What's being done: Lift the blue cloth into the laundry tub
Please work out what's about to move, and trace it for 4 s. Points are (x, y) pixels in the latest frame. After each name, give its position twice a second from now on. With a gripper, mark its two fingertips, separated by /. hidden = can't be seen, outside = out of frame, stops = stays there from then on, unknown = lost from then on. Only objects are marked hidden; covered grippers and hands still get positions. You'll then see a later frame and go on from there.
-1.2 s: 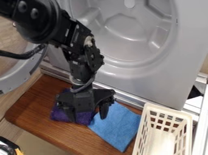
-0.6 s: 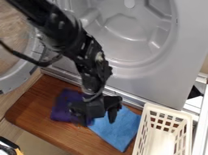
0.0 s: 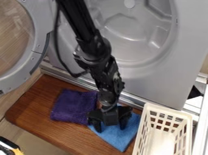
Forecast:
blue cloth: (115, 125) (116, 126) (110, 119) (103, 111) (116, 79) (129, 54) (126, 51) (123, 52) (122, 52)
black robot gripper: (99, 132)/(123, 129) (102, 129)/(120, 128) (97, 120)/(111, 118) (92, 110)/(101, 108) (105, 78)/(113, 75) (117, 53)/(125, 50) (114, 53)/(124, 49) (108, 57)/(124, 51) (103, 56)/(125, 49)

